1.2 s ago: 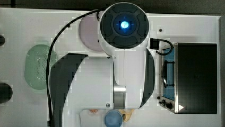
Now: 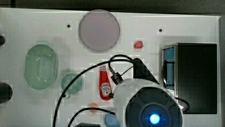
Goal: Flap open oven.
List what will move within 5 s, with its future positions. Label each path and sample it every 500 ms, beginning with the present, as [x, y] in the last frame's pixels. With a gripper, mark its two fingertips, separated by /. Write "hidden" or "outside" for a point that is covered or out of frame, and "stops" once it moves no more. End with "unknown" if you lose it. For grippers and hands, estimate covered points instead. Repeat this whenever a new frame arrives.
blue oven door with black handle: [169, 73] [169, 73] [169, 73] [169, 73] [169, 73] [169, 73] [169, 73] [168, 73] [159, 73] [151, 73] [149, 73]
gripper: [127, 94]/[122, 87] [138, 93]/[132, 87] [164, 86]/[157, 82] [181, 83]/[175, 81] [183, 81]/[176, 80] [175, 79]/[169, 78] [175, 78]/[169, 78] [167, 75]/[161, 76] [154, 73]/[148, 74] [140, 74]/[135, 75] [135, 76]/[131, 77]

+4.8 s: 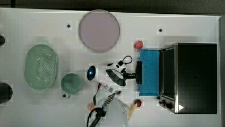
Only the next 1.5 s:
gripper: [136, 77]/[132, 78] [130, 75]/[126, 73] [123, 65]/[119, 61] [124, 71]/[120, 66]

